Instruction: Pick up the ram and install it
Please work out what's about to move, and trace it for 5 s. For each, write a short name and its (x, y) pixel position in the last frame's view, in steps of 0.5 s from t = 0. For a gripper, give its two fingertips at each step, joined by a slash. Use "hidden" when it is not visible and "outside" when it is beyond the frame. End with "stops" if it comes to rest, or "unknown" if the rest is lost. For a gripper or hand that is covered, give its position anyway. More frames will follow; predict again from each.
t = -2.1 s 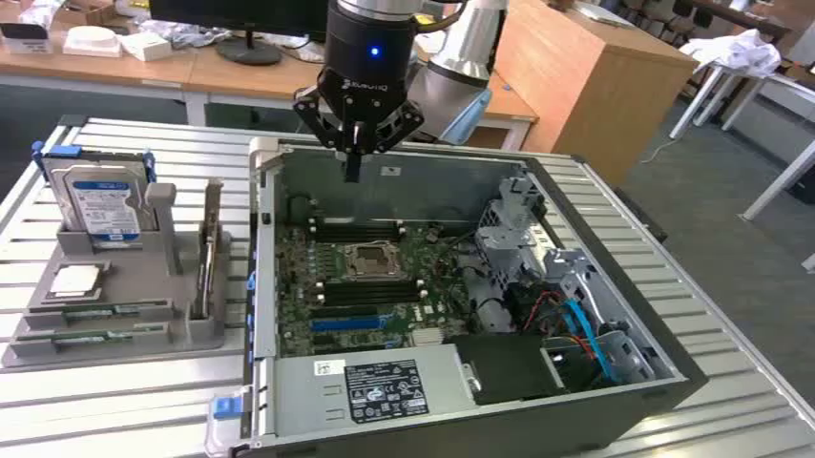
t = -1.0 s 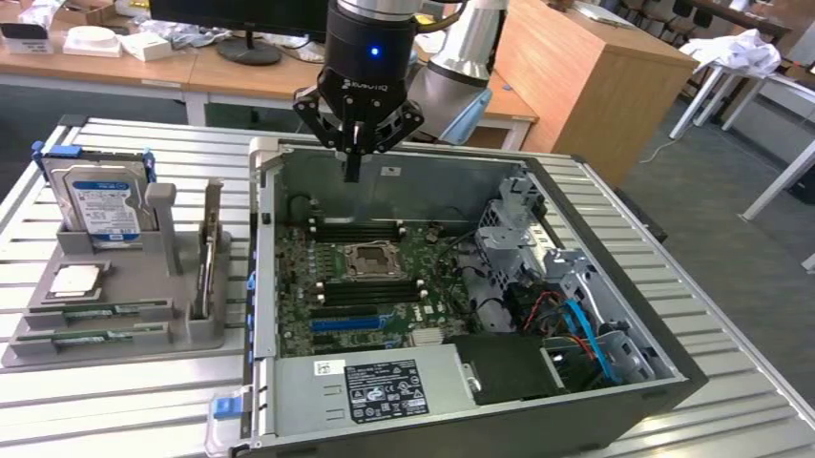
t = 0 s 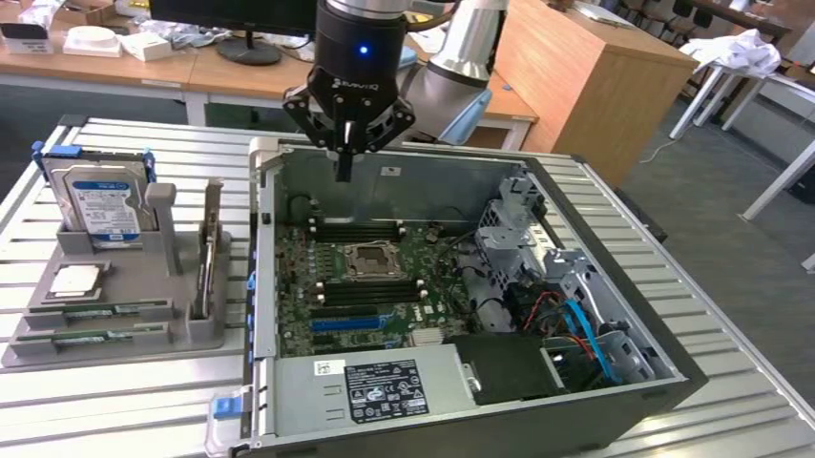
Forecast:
gripper: (341, 177)/(341, 177) (334, 177)/(334, 177) (325, 177)/(325, 177) (316, 177)/(316, 177) (305, 176)/(305, 176) (292, 176)/(292, 176) (280, 175)/(280, 175) (267, 175)/(266, 175) (254, 175)/(254, 175) (243, 174)/(242, 174) (231, 174)/(231, 174)

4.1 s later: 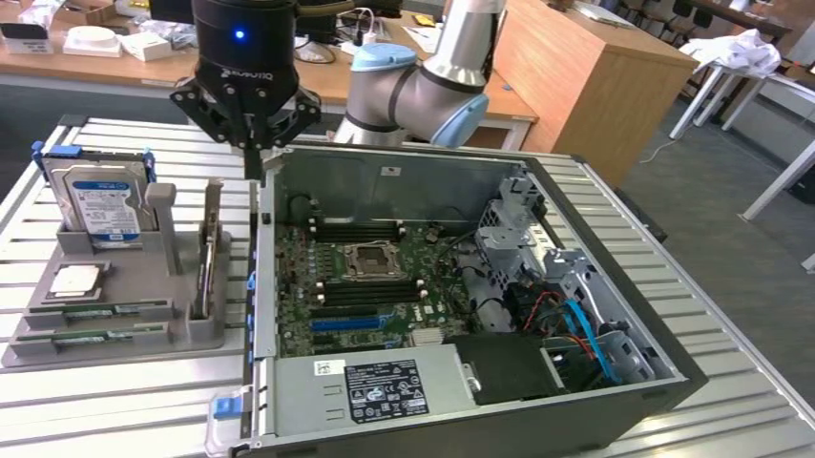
gripper: (251, 174)/(251, 174) (240, 174)/(240, 174) (229, 174)/(229, 174) (216, 173)/(216, 173) (204, 173)/(204, 173) (191, 173)/(191, 173) (178, 172)/(177, 172) (163, 172)/(163, 172) (150, 172)/(150, 172) (137, 171)/(137, 171) (123, 171)/(123, 171)

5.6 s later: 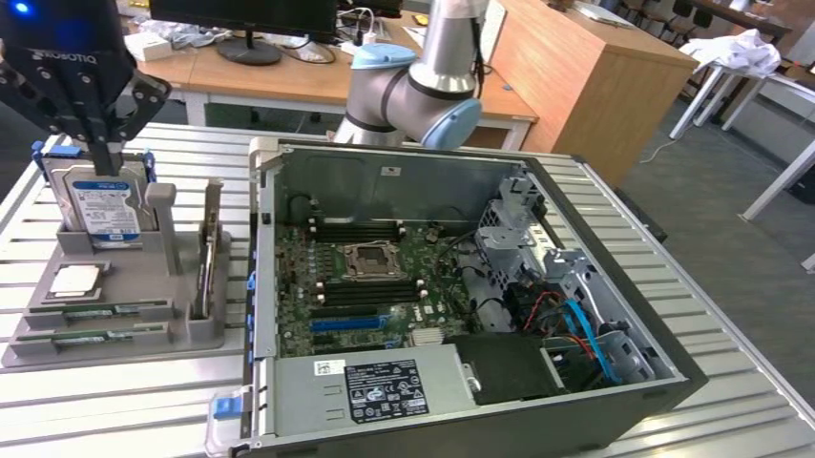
gripper: (108, 170)/(108, 170) (96, 170)/(96, 170) (85, 170)/(85, 170) (79, 169)/(79, 169) (79, 169)/(79, 169) (78, 170)/(78, 170) (76, 174)/(76, 174) (73, 180)/(73, 180) (70, 184)/(70, 184) stops

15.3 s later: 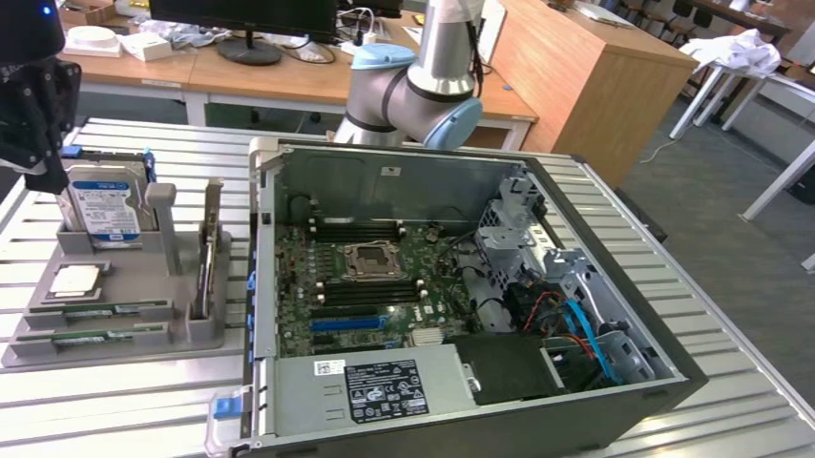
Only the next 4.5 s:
gripper: (51, 188)/(51, 189) (51, 189)/(51, 189) (50, 189)/(50, 189) (50, 189)/(50, 189) (52, 187)/(48, 192) (55, 182)/(45, 197) (56, 183)/(46, 198) (59, 190)/(49, 205) (62, 198)/(52, 213) (64, 204)/(55, 219)

